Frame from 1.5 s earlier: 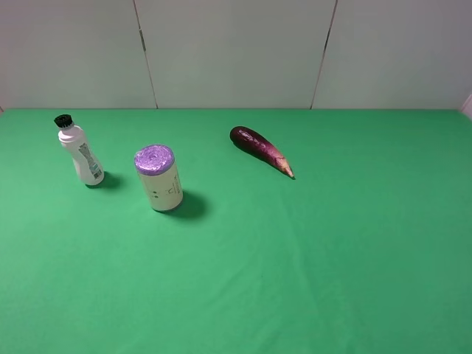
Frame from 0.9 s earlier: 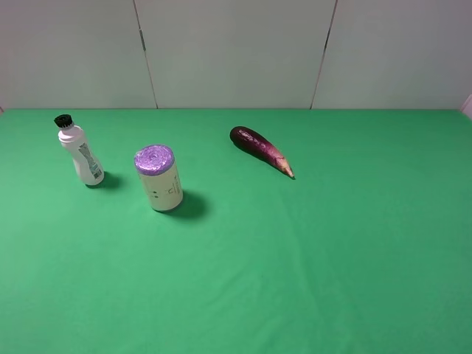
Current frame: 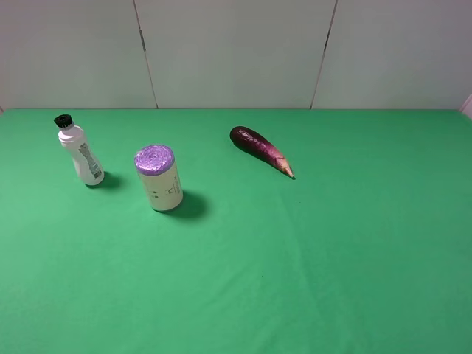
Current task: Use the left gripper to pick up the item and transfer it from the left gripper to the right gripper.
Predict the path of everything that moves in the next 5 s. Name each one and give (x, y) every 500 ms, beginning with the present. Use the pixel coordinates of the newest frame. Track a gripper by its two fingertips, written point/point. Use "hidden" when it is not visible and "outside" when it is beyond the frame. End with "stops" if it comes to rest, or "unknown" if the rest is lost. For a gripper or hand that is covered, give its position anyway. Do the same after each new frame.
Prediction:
white bottle with black brush cap: (81, 152) (81, 152) (81, 152) (81, 152) (81, 152) (81, 152) (81, 152) (81, 152) (81, 152) (82, 153) (64, 123)
left gripper: outside outside outside outside (0, 101)/(43, 104) (10, 123)/(78, 127) (33, 138)/(95, 142) (49, 147)/(106, 152) (56, 146)/(99, 150) (64, 144)/(92, 148) (44, 114)/(75, 117)

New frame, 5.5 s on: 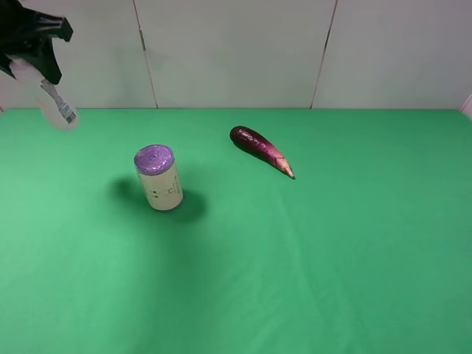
white bottle with black brush cap: (44, 91) (73, 81) (127, 89) (165, 93) (180, 104) (194, 115) (208, 127) stops
left gripper: (21, 82)/(57, 83) (48, 73)/(83, 69) (103, 78)/(139, 77) (139, 81)/(176, 79) (153, 92)/(189, 88) (166, 103)/(201, 98) (178, 114)/(214, 108) stops
right gripper: outside outside outside outside outside outside (372, 166)/(428, 123) (300, 157)/(354, 108) (222, 148)/(273, 91) (206, 155)/(253, 100) (201, 169)/(245, 117)

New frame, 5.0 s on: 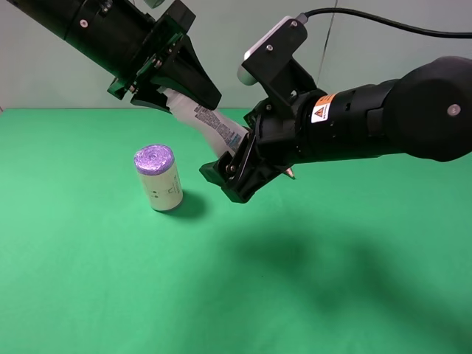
white bottle with black brush cap: (209, 128) (210, 125) (211, 123) (210, 121) (209, 120) (209, 119) (220, 137) (231, 156) (241, 166) stops
left gripper: (179, 115)/(215, 109) (180, 114)/(215, 108) (181, 113)/(216, 106) (181, 115)/(220, 104) (181, 127)/(232, 99) (180, 131)/(233, 100) (113, 99)/(173, 83) (43, 65)/(110, 65) outside outside outside
right gripper: (201, 170)/(245, 118) (204, 165)/(243, 120) (207, 159)/(241, 123) (209, 155)/(239, 125) (210, 156)/(239, 125) (210, 156)/(239, 125) (211, 156)/(238, 129) (211, 156)/(237, 133) (212, 160)/(240, 139) stops

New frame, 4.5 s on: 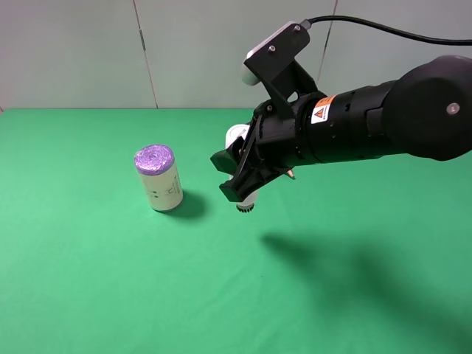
white bottle with black brush cap: (242, 167) (242, 167) (241, 168) (241, 169) (240, 170) (246, 190) (316, 191) (363, 196) (381, 205) (376, 211) (373, 210)
right gripper: (212, 160)/(240, 139) (211, 160)/(240, 140) (211, 160)/(240, 140) (211, 159)/(241, 140) (211, 159)/(241, 142) (216, 179)/(246, 160) (292, 171)/(322, 160) (344, 178)/(374, 171) (362, 191)/(393, 184) (355, 199)/(386, 193) (350, 196)/(383, 190)

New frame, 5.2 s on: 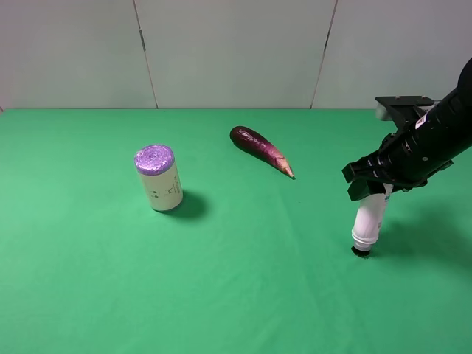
white bottle with black brush cap: (373, 210) (346, 196) stops
right gripper: (350, 195)/(383, 190) (337, 192)/(389, 186) (338, 188)/(392, 182) (346, 179)/(404, 173) (385, 164)/(441, 156) (429, 164)/(471, 154) outside outside outside outside outside

